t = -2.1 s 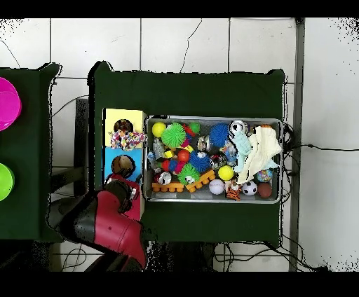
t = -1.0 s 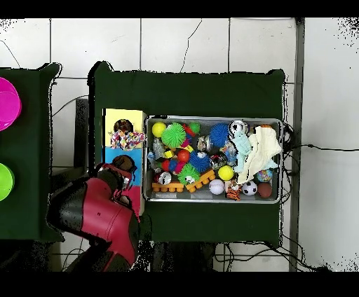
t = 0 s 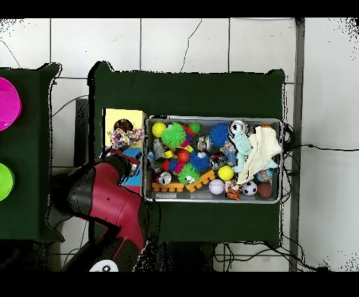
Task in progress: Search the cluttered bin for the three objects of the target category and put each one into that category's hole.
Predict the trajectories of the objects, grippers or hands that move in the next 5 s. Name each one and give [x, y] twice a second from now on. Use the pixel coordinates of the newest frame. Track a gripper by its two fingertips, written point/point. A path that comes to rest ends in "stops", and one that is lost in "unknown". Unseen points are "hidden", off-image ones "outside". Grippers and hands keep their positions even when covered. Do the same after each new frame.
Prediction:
multicolored patterned cloth: [127, 138] [126, 137] [125, 136] [124, 133] [124, 130] [125, 129] stops
gripper: [130, 148]/[142, 153] [131, 145]/[142, 149] [132, 144]/[143, 149] [129, 140]/[140, 145] [125, 131]/[136, 136] [127, 129]/[138, 134] [128, 127]/[139, 131] [129, 126]/[139, 130] [129, 125]/[139, 129] [129, 127]/[139, 132] [126, 126]/[136, 132]

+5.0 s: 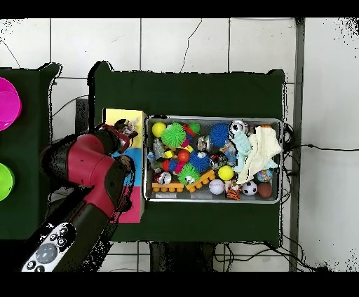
gripper: [127, 126]/[136, 131] [126, 119]/[136, 125] [122, 115]/[133, 121] [119, 114]/[130, 120] [123, 116]/[123, 116] [123, 116]/[123, 116] [123, 118]/[123, 118] [126, 118]/[126, 118] [124, 116]/[124, 116] [128, 118]/[128, 118] [130, 120]/[130, 120]

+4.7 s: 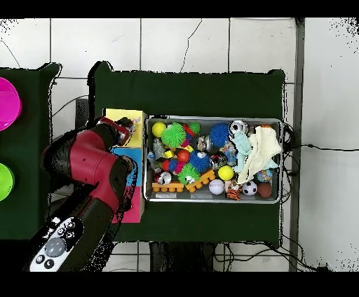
gripper: [130, 119]/[130, 119] [131, 120]/[131, 120] [130, 120]/[130, 120] [127, 118]/[127, 118] [124, 116]/[124, 116] [125, 117]/[125, 117] [126, 124]/[126, 124] [125, 126]/[125, 126] [124, 129]/[124, 129] [126, 130]/[126, 130] [127, 130]/[127, 130]

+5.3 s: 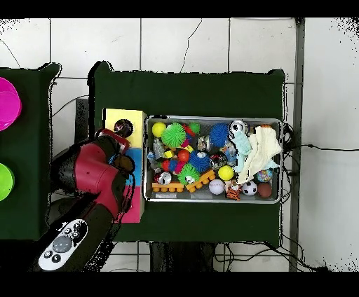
gripper: [130, 129]/[130, 129] [135, 126]/[135, 126] [135, 122]/[135, 122] [133, 121]/[133, 121] [122, 125]/[122, 125] [112, 124]/[112, 124] [114, 120]/[114, 120] [118, 118]/[118, 118] [123, 114]/[123, 114] [125, 112]/[125, 112] [127, 114]/[127, 114]

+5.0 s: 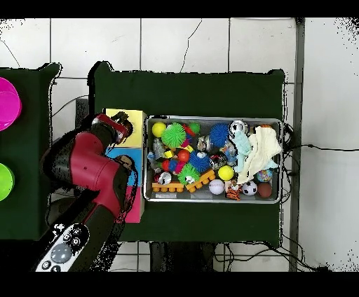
gripper: [127, 114]/[127, 114] [129, 117]/[129, 117] [127, 120]/[127, 120] [126, 122]/[126, 122] [128, 127]/[128, 127] [130, 129]/[130, 129] [127, 129]/[127, 129] [123, 129]/[123, 129] [126, 132]/[126, 132] [131, 135]/[131, 135] [130, 135]/[130, 135]

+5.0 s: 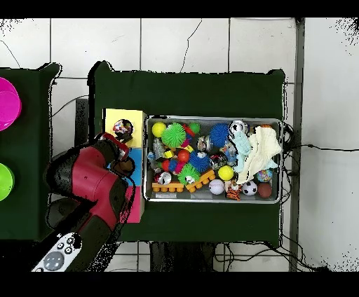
gripper: [130, 135]/[130, 135] [128, 138]/[128, 138] [124, 136]/[124, 136] [119, 127]/[119, 127] [120, 124]/[120, 124] [123, 121]/[123, 121] [123, 121]/[123, 121] [123, 121]/[123, 121] [124, 121]/[124, 121] [125, 126]/[125, 126] [130, 130]/[130, 130]

